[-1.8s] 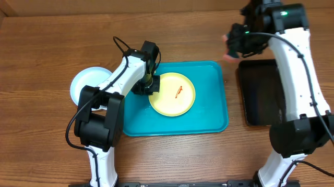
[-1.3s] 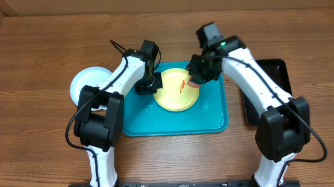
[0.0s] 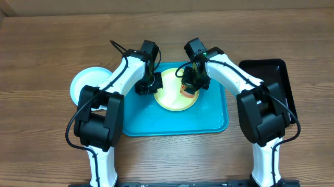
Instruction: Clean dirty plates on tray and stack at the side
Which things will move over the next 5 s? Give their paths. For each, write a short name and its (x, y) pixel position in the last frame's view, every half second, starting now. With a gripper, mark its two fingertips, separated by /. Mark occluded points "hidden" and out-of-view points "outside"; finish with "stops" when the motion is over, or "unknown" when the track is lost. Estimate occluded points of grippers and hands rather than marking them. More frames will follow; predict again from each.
pink and green sponge: (189, 89) (189, 89) (189, 89) (182, 91) (173, 93) (180, 92) (187, 92) (189, 87) (180, 89) (189, 89) (204, 74)
right gripper: (185, 87)/(193, 90) (185, 87)/(193, 90) (185, 87)/(193, 90) (178, 89)/(186, 92) (169, 91)/(177, 94) (175, 91)/(184, 93) (182, 90)/(191, 91) (185, 86)/(194, 87) (176, 88)/(185, 89) (184, 88)/(193, 89) (200, 73)/(209, 75)

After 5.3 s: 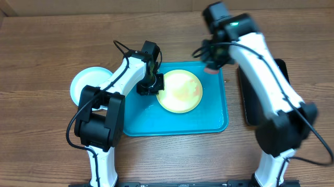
yellow plate: (179, 91) (170, 82) (162, 74) (159, 66) (160, 64) (167, 73) (159, 76) (127, 75) (106, 80) (94, 85) (94, 88)
pink and green sponge: (212, 64) (225, 61) (239, 57) (244, 56) stops
left gripper: (160, 90)/(155, 92) (155, 80)/(153, 83) (150, 70)/(151, 73) (151, 63)/(153, 67) (152, 62)/(155, 65) (158, 69)/(161, 73) (148, 74)/(147, 77) (112, 77)/(108, 80) (89, 84)/(86, 87) (79, 91)/(76, 95) (88, 86)/(86, 92)
right gripper: (208, 62)/(217, 64) (221, 59)/(230, 61) (235, 55)/(243, 58) (240, 54)/(248, 57) stops

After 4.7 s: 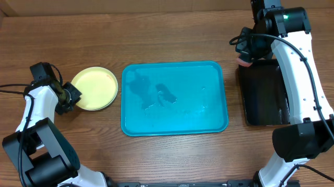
pink and green sponge: (244, 57) (247, 58) (251, 60) (258, 63) (262, 67) (265, 74) (267, 84) (266, 87) (260, 91) (257, 93) (257, 93)
left gripper: (80, 94)/(77, 97) (95, 80)/(95, 87) (110, 65)/(112, 78) (126, 64)/(128, 78) (141, 63)/(142, 78) (149, 62)/(149, 78) (151, 63)/(151, 78) (153, 63)/(153, 79) (155, 62)/(155, 79) (155, 53)/(154, 72) (155, 46)/(153, 66)
right gripper: (240, 55)/(248, 58) (243, 56)/(252, 60) (248, 58)/(256, 61) (254, 62)/(262, 64) (258, 65)/(267, 67) (261, 73)/(270, 75) (263, 83)/(272, 85) (262, 84)/(273, 87) (258, 83)/(273, 89) (259, 71)/(276, 73) (280, 64)/(296, 68)

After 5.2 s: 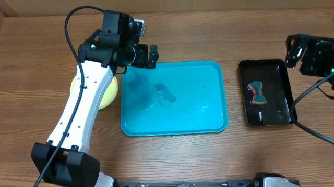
left gripper: (154, 46)/(153, 66) (154, 46)/(153, 66) (154, 46)/(153, 66) (154, 46)/(153, 66) (154, 46)/(153, 66) (154, 46)/(153, 66) (150, 42)/(147, 64) (105, 70)/(131, 79) (96, 95)/(128, 100) (94, 105)/(126, 109) (94, 107)/(125, 110)
right gripper: (289, 65)/(305, 72) (277, 56)/(293, 63) (263, 74)/(285, 77) (249, 92)/(276, 92) (240, 104)/(270, 101) stops

